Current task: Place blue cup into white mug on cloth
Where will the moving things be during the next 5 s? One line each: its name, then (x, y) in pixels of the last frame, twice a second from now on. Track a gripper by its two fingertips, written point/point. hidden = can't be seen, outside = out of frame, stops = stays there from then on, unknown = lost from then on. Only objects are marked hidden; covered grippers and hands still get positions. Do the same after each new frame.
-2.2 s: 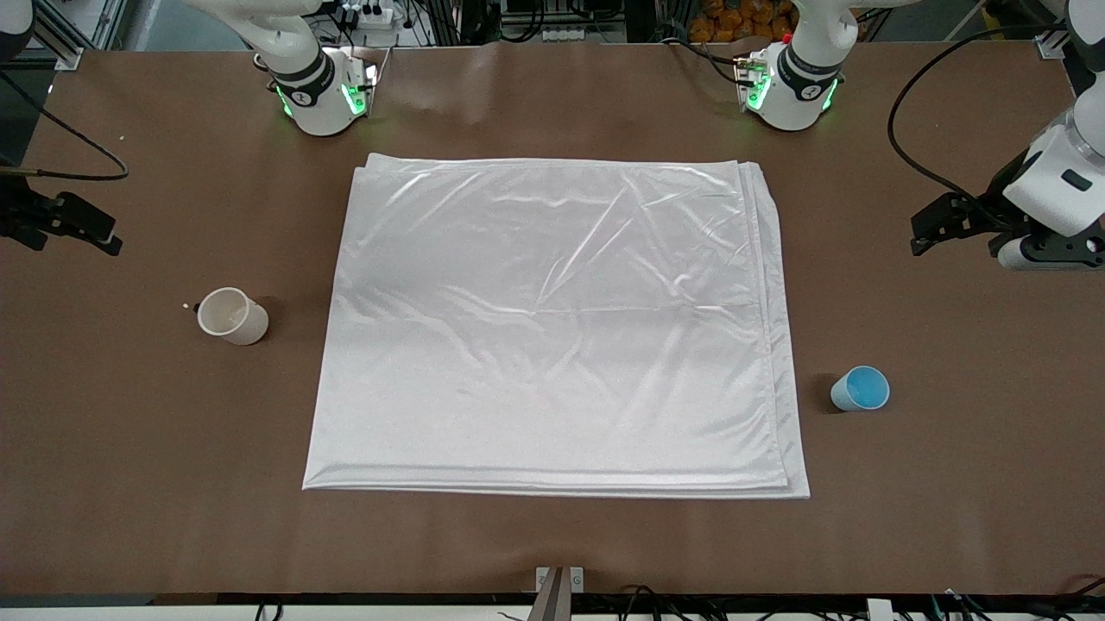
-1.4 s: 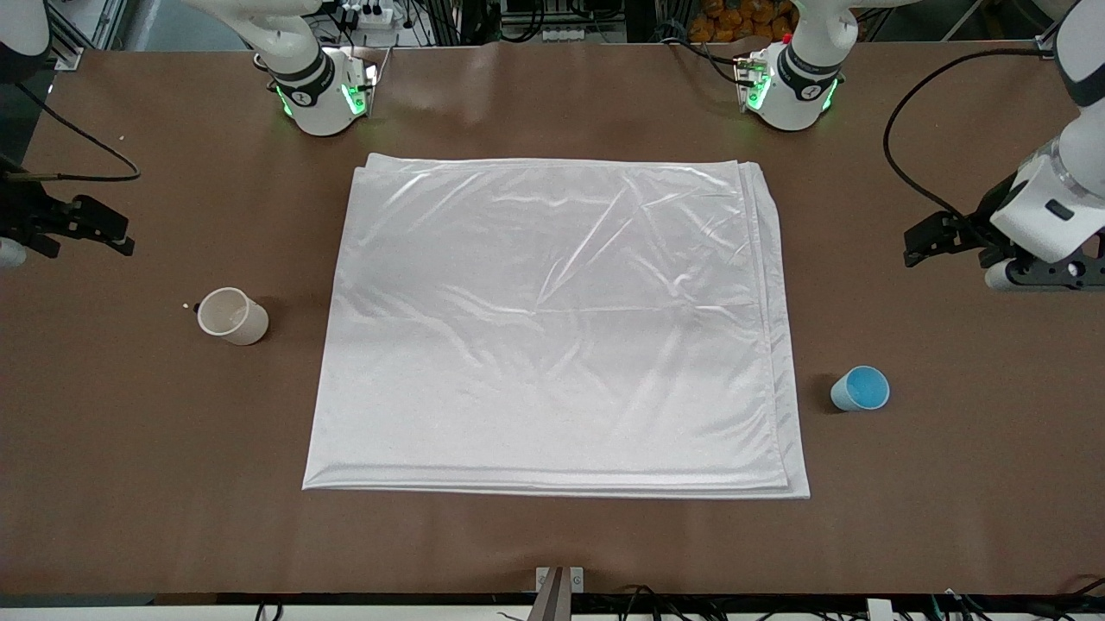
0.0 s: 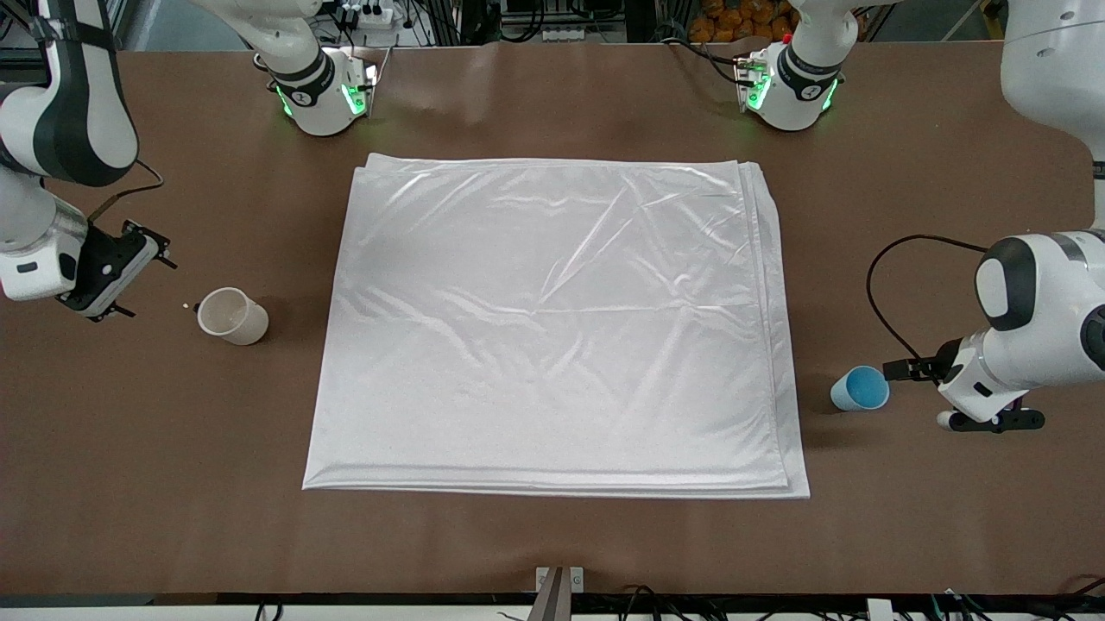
white mug: (231, 316) (231, 316) (231, 316) (231, 316) (231, 316) (231, 316) (239, 328) (269, 347) (352, 345) (421, 334) (480, 322)
left gripper: (174, 266)/(133, 314) (180, 279)/(154, 330) (194, 284)/(176, 331) (206, 286)/(191, 331) (210, 292)/(196, 328) (204, 301)/(196, 320) (206, 320)/(201, 330) (236, 342)/(231, 352) (322, 343)/(317, 353) (394, 332)/(389, 342) (456, 318)/(451, 329)
right gripper: (886, 378)/(884, 364) (865, 397)/(865, 385) (864, 397)/(864, 386) (871, 399)/(871, 388) (880, 396)/(880, 387) (888, 392)/(888, 384) (889, 392)/(889, 383) (889, 392)/(889, 383) (883, 391)/(883, 382) (876, 390)/(876, 381) (868, 390)/(868, 381)

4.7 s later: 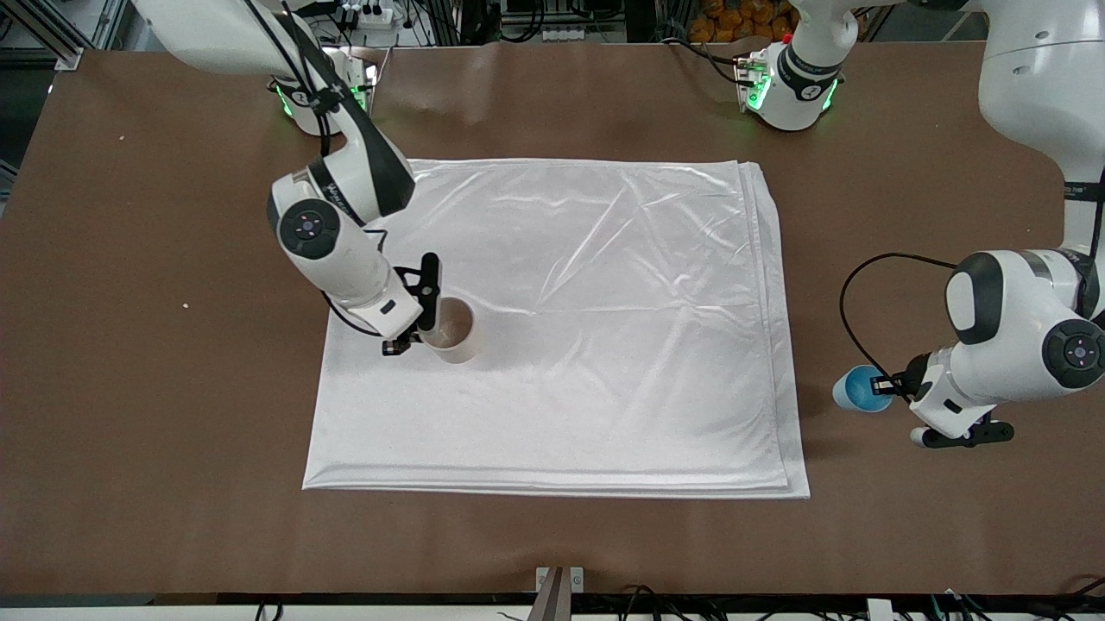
white mug: (449, 330) (501, 317) (535, 309) stops
blue cup: (862, 390) (853, 390) (830, 383) (762, 361) (658, 323) (574, 290) (544, 295) (538, 304) stops
left gripper: (423, 326)/(418, 336) (478, 313)/(473, 323) (515, 305)/(509, 316) (522, 301)/(506, 325) (496, 293)/(457, 332) (402, 282)/(354, 316) (300, 238)/(246, 285) (221, 221)/(155, 268) (197, 233)/(119, 264) (182, 239)/(104, 254) (165, 241)/(86, 245)
right gripper: (874, 390)/(874, 381) (864, 390)/(864, 381) (838, 384)/(837, 375) (764, 363)/(763, 355) (654, 325)/(653, 315) (564, 290)/(564, 279) (529, 296)/(530, 286) (521, 306)/(522, 296) (520, 312)/(523, 297) (560, 335)/(562, 317) (639, 368)/(639, 350)

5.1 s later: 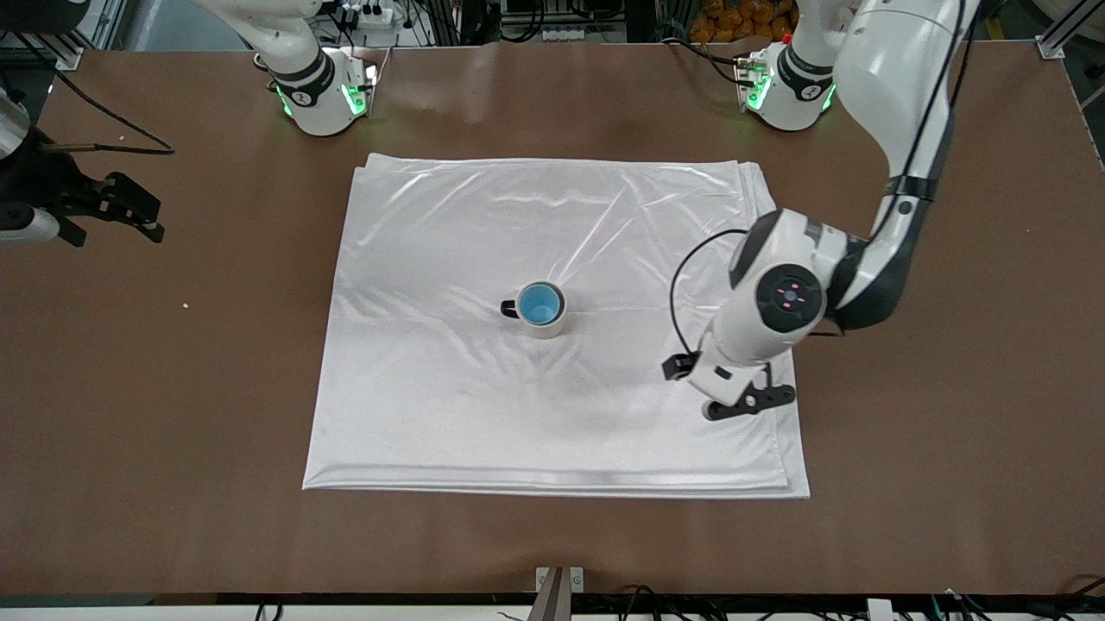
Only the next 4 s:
left gripper: (161, 240)/(81, 243) (124, 238)/(45, 238) (117, 242)/(38, 242) (97, 241)/(19, 237) (78, 240)/(0, 230) (78, 250)/(0, 241) (74, 255)/(0, 243) (77, 254)/(1, 243) (83, 252)/(3, 243)
right gripper: (666, 378)/(666, 361) (815, 379)/(815, 364) (860, 317)/(858, 298) (900, 257)/(900, 228) (935, 235)/(935, 202) (939, 227)/(941, 193) (942, 229)/(944, 193) (949, 233)/(951, 198) (953, 242)/(955, 205)

